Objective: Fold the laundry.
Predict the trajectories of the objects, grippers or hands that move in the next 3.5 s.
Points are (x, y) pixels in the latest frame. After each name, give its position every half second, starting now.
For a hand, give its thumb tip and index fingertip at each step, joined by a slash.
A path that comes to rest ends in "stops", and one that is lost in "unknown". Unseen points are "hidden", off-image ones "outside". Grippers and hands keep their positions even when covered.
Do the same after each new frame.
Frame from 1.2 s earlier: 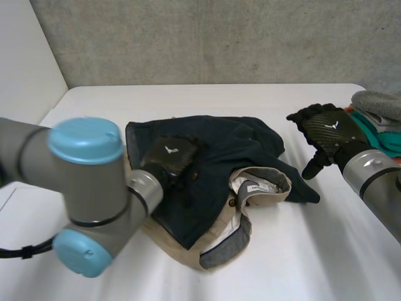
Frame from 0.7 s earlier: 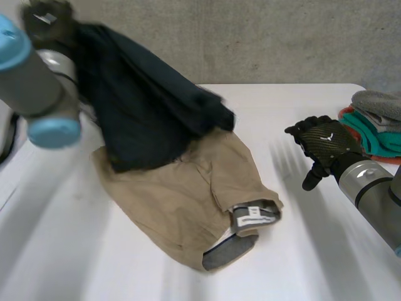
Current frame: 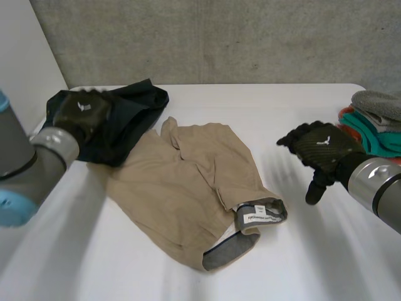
khaki shorts: (189, 191) (204, 178) (219, 166) (232, 155) (230, 155) (228, 154) (225, 113) (222, 63)
left gloved robot hand: (107, 130)/(112, 98) (127, 157)/(136, 124) (147, 184)/(159, 150) (161, 205)/(175, 171) (152, 202)/(163, 171) (143, 199)/(150, 171) outside outside
right gloved robot hand: (310, 201)/(278, 143) (301, 165)/(278, 121) (292, 128)/(278, 100) (284, 106)/(276, 89) (278, 141)/(269, 123) (272, 177)/(261, 157) outside outside

